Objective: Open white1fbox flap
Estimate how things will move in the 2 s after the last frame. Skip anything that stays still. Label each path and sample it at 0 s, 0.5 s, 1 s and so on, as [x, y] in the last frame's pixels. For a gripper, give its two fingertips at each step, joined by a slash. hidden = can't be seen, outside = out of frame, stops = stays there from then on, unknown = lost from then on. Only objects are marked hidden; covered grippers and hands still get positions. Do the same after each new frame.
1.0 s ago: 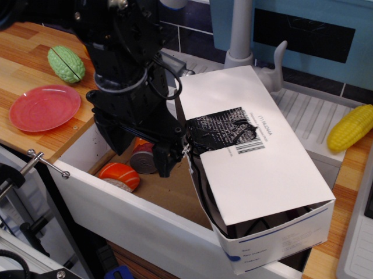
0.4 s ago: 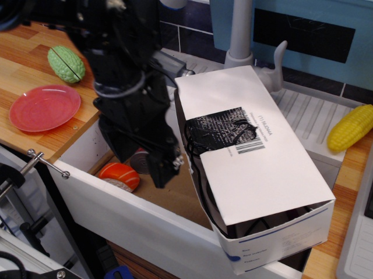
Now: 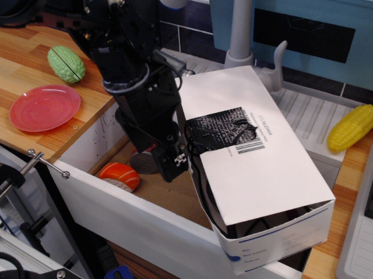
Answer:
white box flap with black tape: [247, 143] [251, 138] [258, 130] [277, 118] [312, 108]
black robot gripper: [140, 152]/[168, 181] [156, 136]/[183, 166] [170, 120]/[195, 151] [191, 90]/[221, 123] [244, 65]/[279, 98]

